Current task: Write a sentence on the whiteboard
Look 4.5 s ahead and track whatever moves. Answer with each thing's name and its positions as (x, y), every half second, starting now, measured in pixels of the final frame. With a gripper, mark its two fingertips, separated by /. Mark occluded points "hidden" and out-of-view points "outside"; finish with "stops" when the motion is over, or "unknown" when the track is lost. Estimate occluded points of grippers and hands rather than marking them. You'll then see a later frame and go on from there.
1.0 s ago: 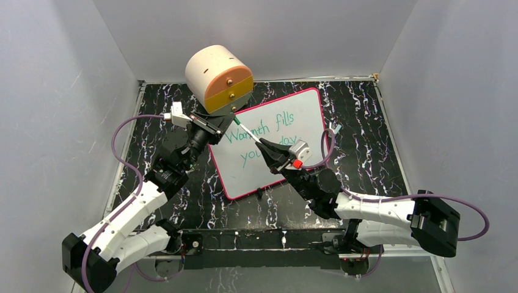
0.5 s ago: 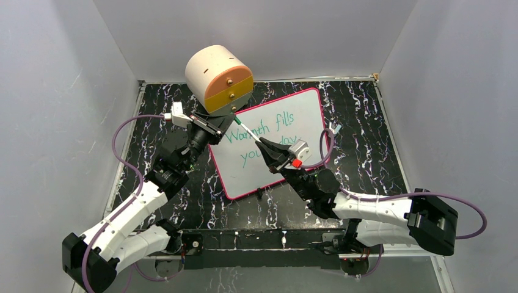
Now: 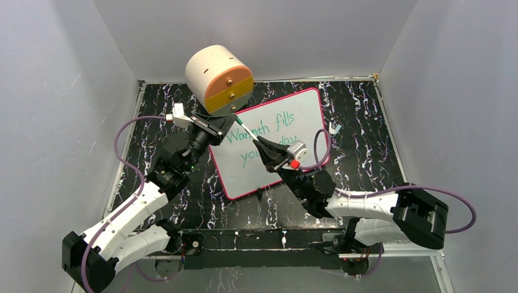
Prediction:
white marker with green cap: (250, 134) (247, 134) (247, 123) (272, 115) (322, 116) hidden hidden (352, 166) stops
robot's left gripper: (236, 116)/(236, 115) (235, 116)/(235, 115) (244, 125)/(244, 124) (238, 135)/(241, 132) (204, 125)/(223, 121) (175, 129)/(198, 126) (158, 133)/(178, 126) (151, 141)/(172, 134) (139, 152)/(159, 145) (144, 155)/(165, 150)
robot's right gripper: (256, 136)/(257, 135) (249, 134)/(250, 133) (253, 129)/(254, 128) (277, 121)/(278, 120) (322, 116)/(323, 116) (359, 139)/(360, 140) (356, 158)/(357, 159) (354, 161)/(361, 172) (366, 144)/(382, 161) (367, 144)/(389, 156)

